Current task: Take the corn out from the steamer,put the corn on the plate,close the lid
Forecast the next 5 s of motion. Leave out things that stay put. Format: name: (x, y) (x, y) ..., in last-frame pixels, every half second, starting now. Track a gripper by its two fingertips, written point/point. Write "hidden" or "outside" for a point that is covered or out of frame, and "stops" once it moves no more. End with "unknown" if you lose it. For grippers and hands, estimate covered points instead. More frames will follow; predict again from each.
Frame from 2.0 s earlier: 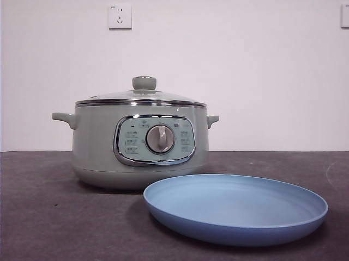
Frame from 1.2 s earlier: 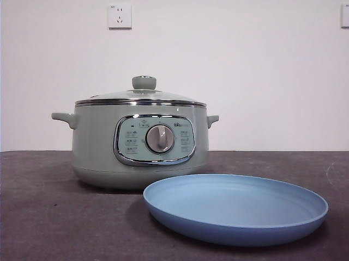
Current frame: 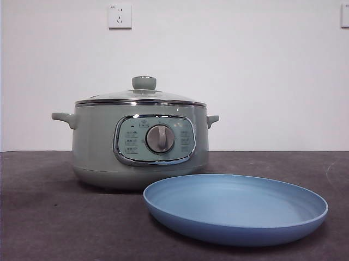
glass lid with knob: (141, 96) (141, 96) (141, 96) (141, 96) (141, 96) (141, 96) (141, 96) (141, 96) (141, 96) (141, 96) (136, 83)
left gripper: outside outside outside outside outside (114, 22)/(139, 1) (131, 75)/(161, 63) (129, 91)/(163, 86) (133, 90)/(159, 88) (134, 89)/(159, 88) (129, 73)/(153, 72)

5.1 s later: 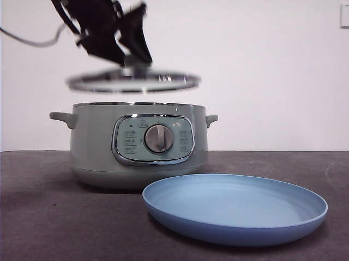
glass lid with knob: (134, 78) (121, 32) hidden hidden hidden hidden hidden hidden hidden hidden hidden
yellow corn cob: hidden hidden hidden hidden hidden hidden hidden hidden hidden (247, 131) (244, 198)
left gripper: (127, 66)/(151, 65) (111, 17)/(139, 14) outside outside outside outside outside outside outside outside outside
right gripper: outside outside (214, 6)/(251, 23) (152, 43)/(195, 67) (118, 108)/(163, 109) (116, 141)/(162, 138) (116, 147)/(160, 144) outside outside (217, 133)/(246, 120) (213, 199)/(242, 186)

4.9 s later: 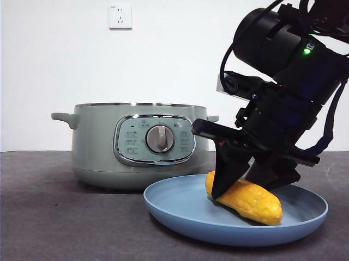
glass lid with knob: hidden hidden hidden (123, 33) (138, 73) (142, 91) (140, 94) stops
left gripper: outside outside outside outside (135, 73)/(159, 71) (135, 83)/(159, 82) (134, 88)/(158, 87) (133, 89)/(157, 88) (131, 89)/(159, 86) (124, 70)/(156, 61) (115, 44)/(148, 32)
right gripper: (214, 200)/(241, 185) (215, 153)/(259, 158) (268, 59)/(307, 90) (342, 40)/(348, 73) outside outside outside outside outside outside outside

